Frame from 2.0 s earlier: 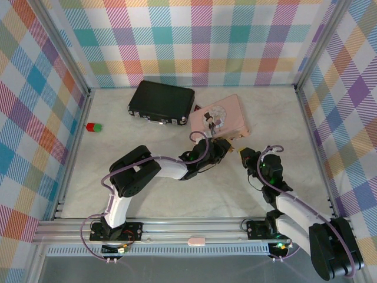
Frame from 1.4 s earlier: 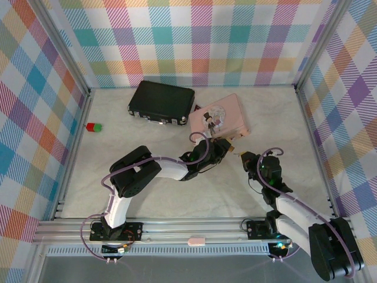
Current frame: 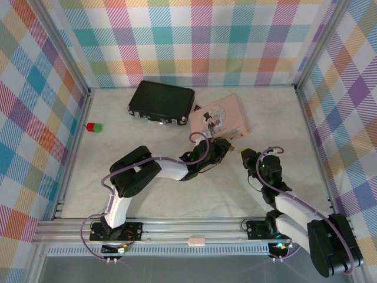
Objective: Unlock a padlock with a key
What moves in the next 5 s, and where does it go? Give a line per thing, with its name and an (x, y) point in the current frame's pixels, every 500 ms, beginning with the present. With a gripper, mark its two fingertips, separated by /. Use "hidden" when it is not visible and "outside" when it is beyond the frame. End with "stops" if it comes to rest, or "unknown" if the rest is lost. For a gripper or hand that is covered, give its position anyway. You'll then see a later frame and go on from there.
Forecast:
pink box with cartoon print: (219, 118) (218, 117) (219, 118) (219, 127) stops
small brass padlock: (230, 146) (229, 146) (230, 146) (224, 153) hidden hidden hidden (223, 156) stops
small silver key: (239, 152) (239, 151) (239, 150) (243, 151) (239, 144) (235, 140) (232, 138) (229, 135) (228, 134) (225, 135) (224, 136)
robot's left gripper: (231, 144)/(232, 143) (230, 144)/(231, 143) (230, 144)/(231, 143) (225, 149)/(226, 148) (223, 151)/(228, 149) (217, 139)/(223, 134) (222, 137)/(226, 133) (226, 134)/(226, 134) (216, 129)/(216, 129) (222, 135)/(222, 135) (223, 135)/(223, 135)
robot's right gripper: (243, 149)/(243, 149) (241, 149)/(241, 149) (243, 148)/(243, 148) (246, 151)/(246, 151) (240, 141)/(240, 141) (231, 140)/(231, 140) (231, 134)/(231, 134) (232, 133)/(232, 134) (235, 129)/(238, 132) (229, 135)/(230, 136) (225, 137)/(226, 138)

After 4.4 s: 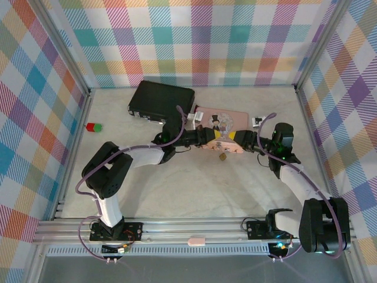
small brass padlock: (223, 156) (223, 156) (223, 156) (223, 156) hidden hidden hidden hidden (226, 147) stops
small silver key: (226, 135) (224, 136) (223, 136) (231, 138) (242, 142) (247, 145) (246, 148) (241, 152) (237, 155) (235, 150) (234, 149)
robot's left gripper: (221, 135)/(221, 135) (223, 135)/(223, 135) (223, 134)/(223, 134) (210, 145)/(217, 144) (215, 159)/(226, 160) (220, 154)/(229, 154) (223, 154)/(225, 154) (223, 151)/(225, 150) (228, 145)/(229, 144) stops
robot's right gripper: (230, 134)/(232, 135) (225, 137)/(226, 138) (225, 137)/(225, 137) (234, 137)/(234, 137) (249, 141)/(249, 141) (251, 142)/(251, 142) (249, 149)/(249, 149) (243, 156)/(243, 156) (240, 157)/(240, 157) (239, 150)/(239, 150) (237, 148)/(237, 148)

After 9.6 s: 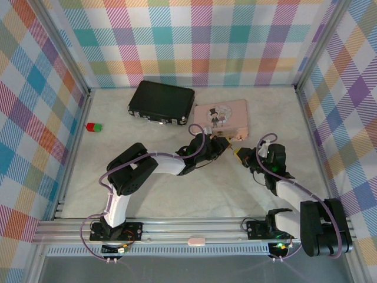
pink box with cartoon print: (221, 121) (222, 123) (223, 124) (223, 124) (223, 124) (223, 124) (224, 126) (225, 128) (226, 130) stops
small brass padlock: (228, 144) (227, 143) (226, 142) (225, 141) (225, 142) (225, 143) (226, 147) (225, 152) (220, 157) stops
robot's left gripper: (230, 143)/(231, 142) (229, 142)/(230, 141) (229, 142)/(229, 141) (228, 141)/(229, 140) (227, 142)/(228, 141) (228, 143)/(229, 142) (231, 146)/(232, 145) (229, 149)/(230, 148) (226, 157)/(229, 157) (211, 152)/(220, 153) (222, 145)/(229, 143)

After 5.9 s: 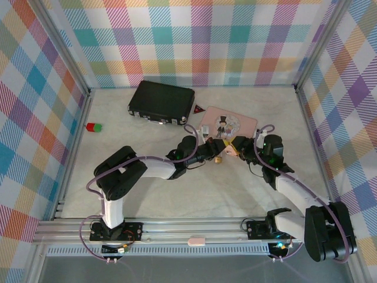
small silver key: (228, 142) (226, 138) (222, 141) (219, 145) (218, 147) (217, 146) (221, 146) (229, 148) (223, 151) (221, 148) (226, 149)
robot's left gripper: (228, 142)/(228, 142) (222, 143)/(222, 143) (218, 152)/(218, 152) (219, 149)/(219, 149) (217, 147)/(218, 147) (216, 145)/(218, 146) (199, 139)/(208, 138) (216, 152)/(226, 153) (216, 153)/(227, 154) (219, 155)/(224, 156) (224, 150)/(225, 150)
robot's right gripper: (232, 139)/(234, 142) (230, 135)/(232, 137) (224, 139)/(225, 140) (220, 146)/(220, 146) (219, 146)/(220, 146) (219, 145)/(219, 145) (225, 146)/(225, 146) (235, 148)/(235, 148) (227, 151)/(227, 151) (226, 148)/(226, 148) (233, 145)/(233, 145)

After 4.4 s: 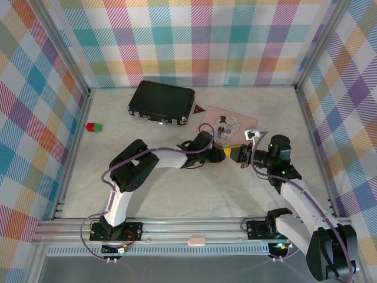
pink box with cartoon print: (226, 131) (225, 128) (220, 122) (219, 119) (219, 119) (219, 118) (219, 117) (218, 116) (216, 115) (217, 116) (221, 119)
small brass padlock: hidden (222, 156) (224, 148) (225, 145) (225, 144) (225, 143) (225, 143) (224, 142) (223, 138) (223, 136) (225, 134)
small silver key: (221, 149) (225, 148) (231, 156) (232, 153) (231, 150) (230, 149) (229, 148) (228, 147) (227, 143) (227, 141) (228, 139)
robot's left gripper: (218, 155)/(225, 155) (224, 153)/(224, 153) (225, 144)/(225, 143) (225, 141)/(226, 141) (225, 141)/(226, 141) (225, 140)/(226, 140) stops
robot's right gripper: (226, 148)/(226, 148) (230, 146)/(230, 146) (236, 153)/(236, 153) (236, 156)/(236, 156) (236, 149)/(236, 149) (235, 151)/(235, 151) (233, 151)/(233, 151) (233, 148)/(233, 148) (230, 145)/(230, 145) (228, 143)/(228, 143) (228, 143)/(228, 143)

